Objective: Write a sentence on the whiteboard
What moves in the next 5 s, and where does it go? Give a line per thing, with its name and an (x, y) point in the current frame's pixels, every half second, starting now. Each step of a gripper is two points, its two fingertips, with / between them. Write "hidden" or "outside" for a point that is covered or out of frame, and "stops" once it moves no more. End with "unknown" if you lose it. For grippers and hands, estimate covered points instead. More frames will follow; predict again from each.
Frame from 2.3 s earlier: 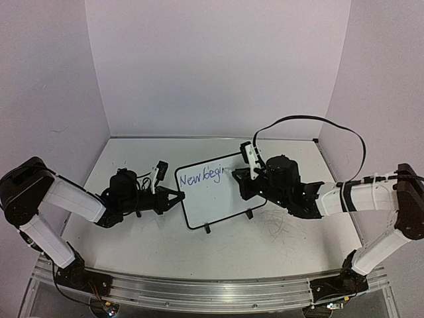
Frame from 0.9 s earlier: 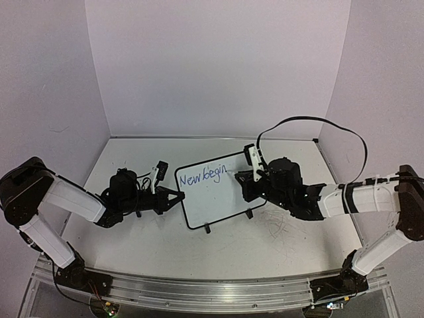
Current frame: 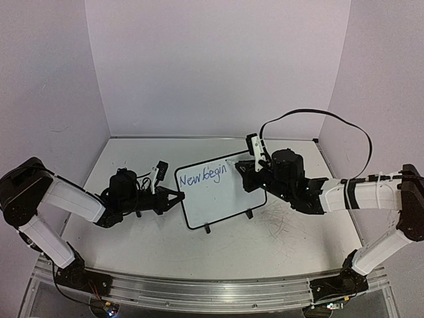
right gripper: (237, 162)/(235, 166) (237, 163)/(235, 167) (238, 165)/(236, 168) (238, 167)/(236, 170) (238, 167)/(236, 171) (238, 168)/(236, 172) (238, 171)/(236, 175) (238, 170)/(236, 173) (239, 164)/(237, 167) (240, 167)/(238, 171) (240, 169)/(238, 172)

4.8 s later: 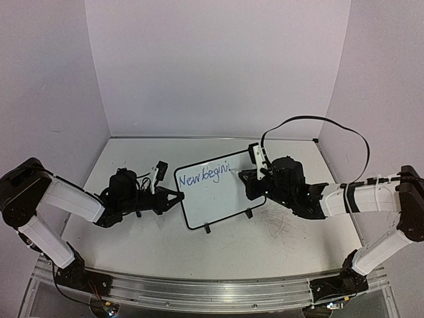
white marker with blue tip: (243, 174) (242, 169) (242, 167) (243, 171) (246, 171) (249, 167) (247, 167) (245, 167) (246, 171) (247, 170) (247, 166)
right gripper: (240, 171)/(238, 175) (239, 166)/(237, 169) (240, 164)/(238, 168) (241, 168)/(239, 172) (243, 168)/(241, 172) (246, 164)/(244, 168) (244, 164)/(242, 168) (243, 164)/(241, 168) (243, 168)/(241, 172) (244, 167)/(242, 171) (244, 163)/(242, 167)

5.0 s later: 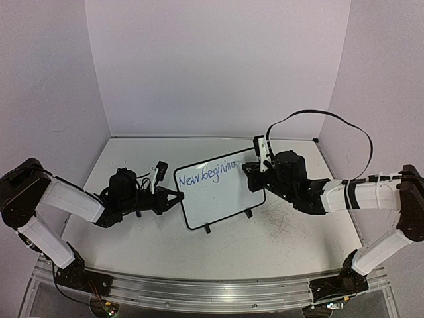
white marker with blue tip: (246, 166) (247, 171) (248, 176) (245, 179) (255, 170) (259, 168) (255, 172) (253, 173) (253, 173) (254, 172) (253, 166)
left gripper: (184, 193)/(184, 197) (184, 193)/(184, 197) (184, 193)/(184, 197) (184, 193)/(184, 197) (181, 195)/(181, 199) (178, 197)/(178, 201) (175, 198)/(175, 202) (174, 200)/(174, 204) (174, 200)/(175, 205) (176, 197)/(176, 202) (175, 195)/(176, 199)
right gripper: (244, 163)/(242, 166) (244, 168)/(242, 172) (246, 173)/(244, 177) (242, 177)/(240, 181) (253, 167)/(251, 170) (256, 165)/(254, 169) (252, 169)/(250, 172) (250, 170)/(248, 174) (251, 169)/(249, 173) (252, 169)/(250, 173) (251, 163)/(249, 167)

